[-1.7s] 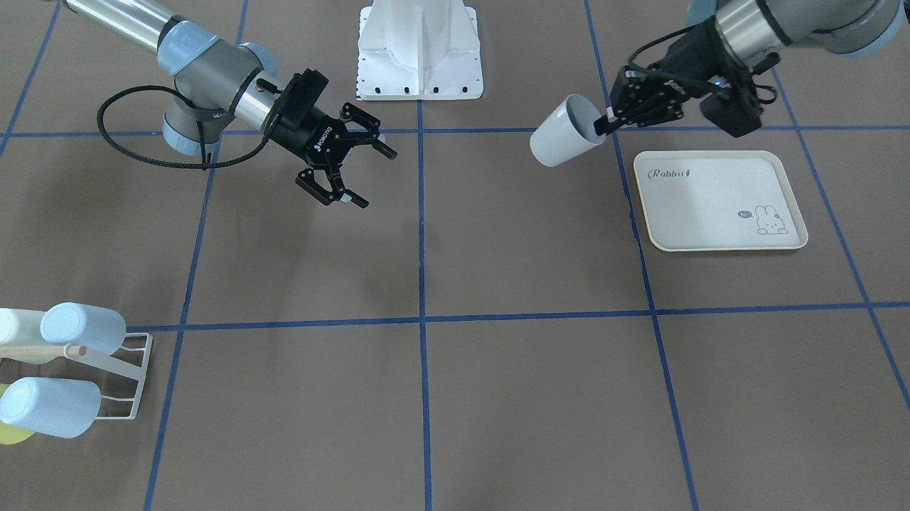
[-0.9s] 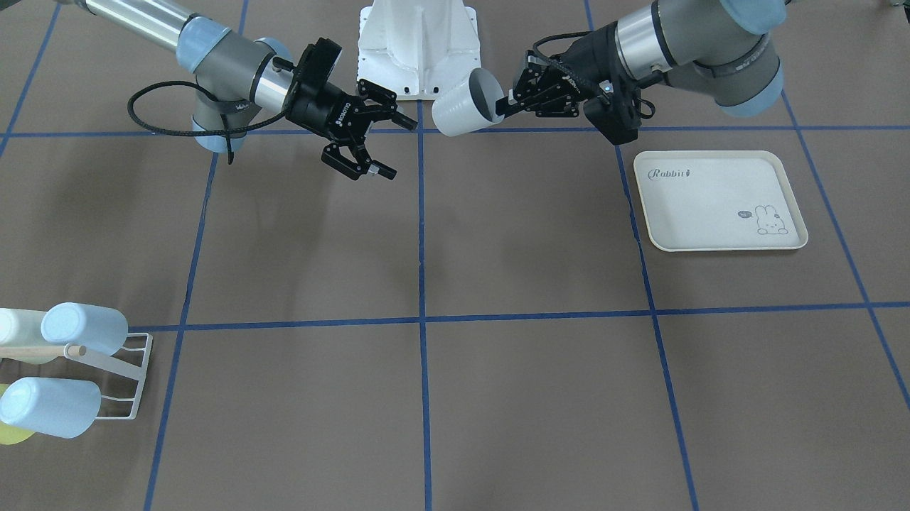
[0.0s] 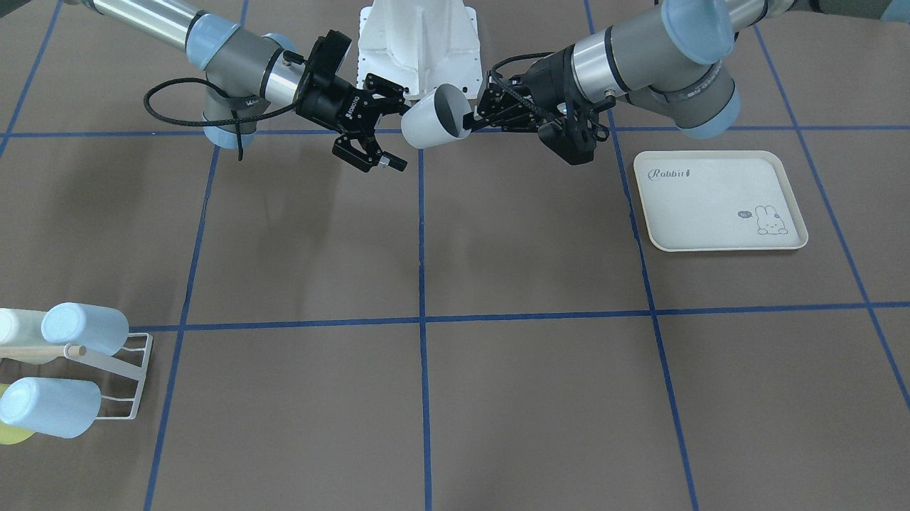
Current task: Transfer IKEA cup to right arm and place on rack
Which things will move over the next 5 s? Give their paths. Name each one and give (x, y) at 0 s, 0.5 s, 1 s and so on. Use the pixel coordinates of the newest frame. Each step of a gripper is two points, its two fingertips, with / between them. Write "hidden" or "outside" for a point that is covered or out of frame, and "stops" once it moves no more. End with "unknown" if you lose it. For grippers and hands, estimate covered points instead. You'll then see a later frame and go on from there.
white plastic cup: (435, 118) (426, 120) (422, 122) (421, 125) (413, 135) (384, 168) (339, 197) (250, 219) (160, 241) hidden hidden
robot's left gripper: (465, 125)/(464, 125) (453, 128)/(453, 128) (450, 131)/(449, 131) (450, 131)/(449, 131) (470, 138)/(441, 119) (526, 169)/(489, 150) (613, 204)/(573, 188) (758, 215)/(709, 194) (826, 210)/(773, 188) stops
robot's right gripper: (422, 121)/(405, 164) (424, 120)/(407, 162) (425, 121)/(411, 160) (426, 126)/(414, 157) (423, 131)/(412, 161) (401, 171)/(386, 199) (347, 199)/(330, 225) (244, 233)/(229, 257) (41, 254)/(31, 276) outside outside

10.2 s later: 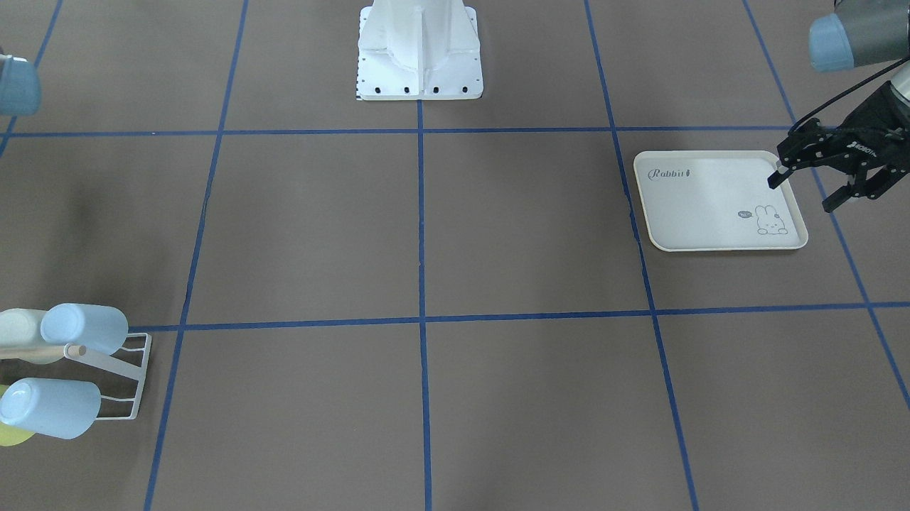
robot's left gripper: (823, 208)/(772, 186) (836, 210)/(783, 189) outside/(850, 197) outside outside outside outside outside outside outside outside

